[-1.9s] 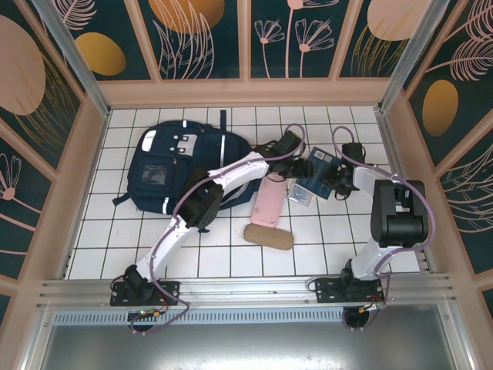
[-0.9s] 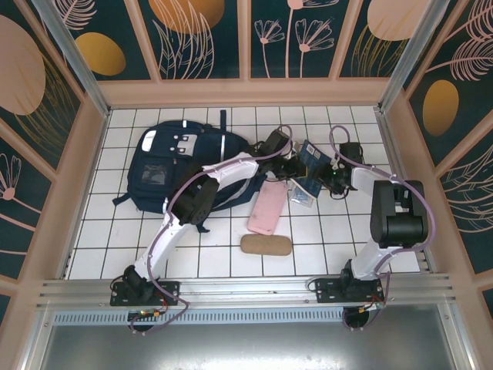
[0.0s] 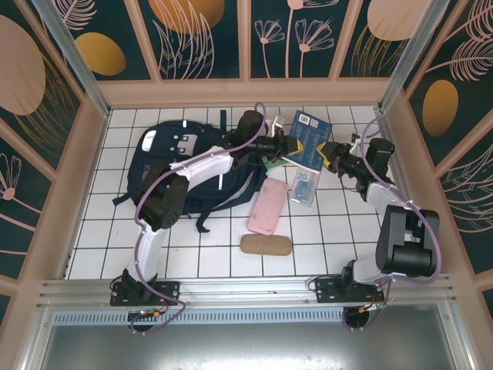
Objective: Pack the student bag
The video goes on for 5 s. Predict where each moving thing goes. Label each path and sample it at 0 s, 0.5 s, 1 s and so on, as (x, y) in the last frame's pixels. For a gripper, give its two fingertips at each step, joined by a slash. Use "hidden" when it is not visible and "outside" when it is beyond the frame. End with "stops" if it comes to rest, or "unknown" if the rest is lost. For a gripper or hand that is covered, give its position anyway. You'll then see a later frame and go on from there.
dark blue book: (307, 141) (307, 149) (303, 153) (299, 155) (290, 156) (268, 156) (223, 150) hidden hidden hidden hidden
robot's left gripper: (300, 149)/(301, 148) (274, 152)/(286, 147) (224, 152)/(241, 153) (224, 159)/(241, 162) (232, 161)/(233, 161) (215, 132)/(215, 132) (201, 121)/(201, 121) (201, 120)/(201, 120) (201, 120)/(201, 120) (198, 121)/(199, 121) (195, 123)/(196, 123)
robot's right gripper: (317, 147)/(318, 152) (318, 152)/(319, 153) (315, 156)/(315, 157) (310, 157)/(311, 158) (307, 158)/(307, 159) (281, 157)/(282, 158) (235, 149)/(235, 150) (200, 150)/(200, 151) (186, 148)/(193, 154) (200, 154)/(210, 160) (212, 156)/(217, 160)

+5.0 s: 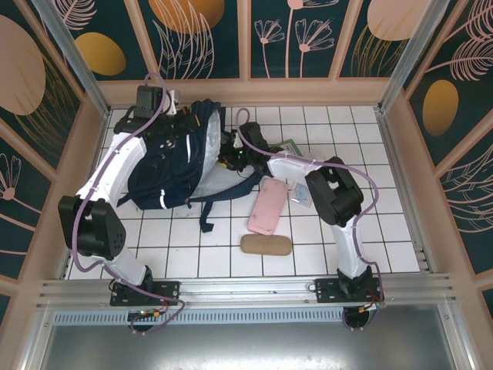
navy blue backpack: (190, 158) (188, 157) (186, 157) (180, 161) (175, 164) stops
robot's left gripper: (195, 123)/(196, 123) (192, 120)/(193, 120) (190, 121)/(190, 121) (182, 130)/(182, 130) (181, 142)/(193, 135) (231, 156)/(243, 148) (250, 161)/(262, 152) (255, 162)/(267, 154) (255, 163)/(266, 155) (258, 161)/(268, 152) (261, 159)/(267, 151)
robot's right gripper: (211, 156)/(216, 160) (200, 157)/(200, 157) (193, 162)/(194, 163) (228, 156)/(229, 157) (281, 150)/(287, 153) (288, 143)/(298, 147) (290, 142)/(301, 145) (288, 147)/(297, 150) (286, 151)/(294, 154) stops

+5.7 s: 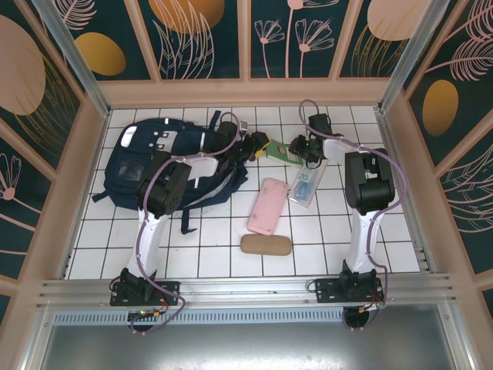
small green book: (284, 153) (283, 154) (283, 156) (280, 151) (275, 146) (273, 142) (273, 140) (274, 144) (277, 150) (277, 153) (268, 152)
robot's left gripper: (265, 149)/(270, 141) (263, 156)/(268, 148) (270, 150)/(272, 141) (270, 160)/(276, 153) (267, 153)/(269, 150) (265, 138)/(267, 136) (264, 143)/(266, 140) (258, 147)/(264, 139) (212, 144)/(227, 142) (210, 161)/(216, 162) (209, 145)/(209, 145)
robot's right gripper: (291, 149)/(299, 154) (291, 151)/(299, 155) (285, 151)/(293, 155) (282, 150)/(290, 155) (281, 147)/(290, 153) (282, 138)/(290, 147) (282, 139)/(282, 140) (283, 139)/(284, 141) (288, 146)/(289, 148) (289, 148)/(290, 149) (281, 148)/(282, 150)

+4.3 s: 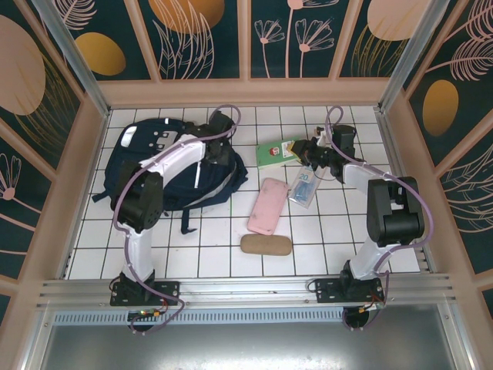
navy blue backpack: (173, 166) (173, 166) (180, 160) (180, 154) (182, 155) stops
small green book: (278, 153) (277, 153) (256, 151) (222, 149) hidden hidden hidden hidden hidden hidden hidden
robot's left gripper: (207, 156)/(221, 158) (212, 157)/(212, 157) (200, 128)/(200, 128) (186, 114)/(186, 114) (190, 115)/(190, 115) stops
robot's right gripper: (289, 148)/(290, 150) (286, 148)/(287, 150) (266, 146)/(267, 148) (232, 144)/(233, 146) (190, 145)/(191, 147) (183, 149)/(190, 156) (196, 152)/(201, 156) (194, 155)/(194, 155) (188, 147)/(189, 148) (184, 147)/(189, 151) (195, 140)/(202, 145)

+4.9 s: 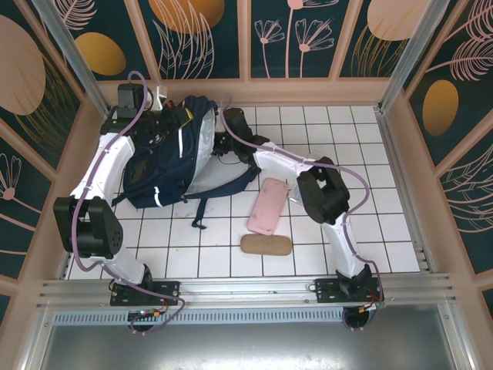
pink pencil case: (268, 207) (268, 207) (268, 207) (268, 207) (268, 207) (268, 206) (270, 203) (273, 201) (279, 200) (280, 200) (280, 193)
robot's left gripper: (190, 117)/(190, 116) (189, 121)/(189, 121) (189, 141)/(198, 136) (219, 171)/(233, 165) (243, 205)/(257, 202) (249, 213)/(261, 211) (256, 215)/(265, 210) (260, 212)/(267, 205) (264, 208)/(270, 200) (266, 206)/(271, 197) (268, 205)/(272, 200)
robot's right gripper: (189, 139)/(196, 143) (226, 160)/(235, 166) (264, 168)/(276, 175) (276, 196)/(287, 203) (277, 207)/(287, 213) (270, 207)/(279, 213) (273, 204)/(282, 210) (278, 202)/(286, 208) (283, 202)/(290, 208) (284, 202)/(291, 210) (278, 203)/(285, 211)

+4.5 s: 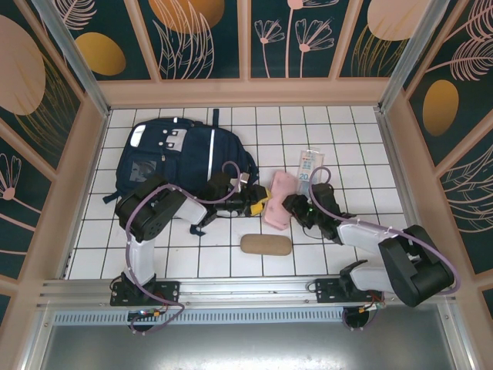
pink pencil case: (280, 200) (280, 193) (279, 186) (279, 178) (279, 175) (280, 176) (281, 178) (282, 178) (279, 172) (254, 160) (218, 155)
robot's left gripper: (266, 206)/(271, 197) (268, 204)/(272, 200) (271, 196)/(274, 192) (272, 183)/(274, 178) (272, 181)/(274, 176) (271, 183)/(276, 173) (238, 152)/(252, 147) (217, 160)/(228, 161) (222, 155)/(222, 155) (205, 130)/(205, 130) (190, 122)/(191, 122)
robot's right gripper: (284, 203)/(291, 210) (278, 203)/(285, 211) (282, 187)/(290, 199) (283, 178)/(286, 189) (283, 173)/(285, 182) (285, 173)/(286, 179) (287, 177)/(288, 182) (287, 175)/(288, 180) (285, 172)/(286, 177) (260, 155)/(263, 160) (215, 151)/(218, 156)

